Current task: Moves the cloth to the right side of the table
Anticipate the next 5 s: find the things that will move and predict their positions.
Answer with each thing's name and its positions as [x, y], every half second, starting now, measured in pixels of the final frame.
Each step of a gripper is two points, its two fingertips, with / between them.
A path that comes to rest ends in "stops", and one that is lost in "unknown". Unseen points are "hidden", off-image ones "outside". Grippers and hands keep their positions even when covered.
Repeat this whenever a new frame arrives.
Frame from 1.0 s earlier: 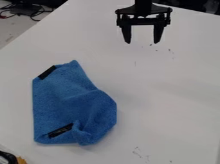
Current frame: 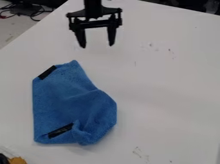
blue cloth: [71, 106] [71, 106] [71, 106] [78, 107] [89, 109] [101, 111] [115, 111] [129, 112] [133, 117] stops
black robot gripper: [84, 48]/[111, 46] [67, 69]/[95, 67] [51, 90]/[78, 88] [54, 101]/[80, 99] [68, 104]/[93, 104] [82, 107]/[106, 108] [96, 106]/[120, 108] [110, 105]/[134, 108] [107, 97]/[134, 100] [100, 78]/[129, 80] [68, 66]/[97, 65]

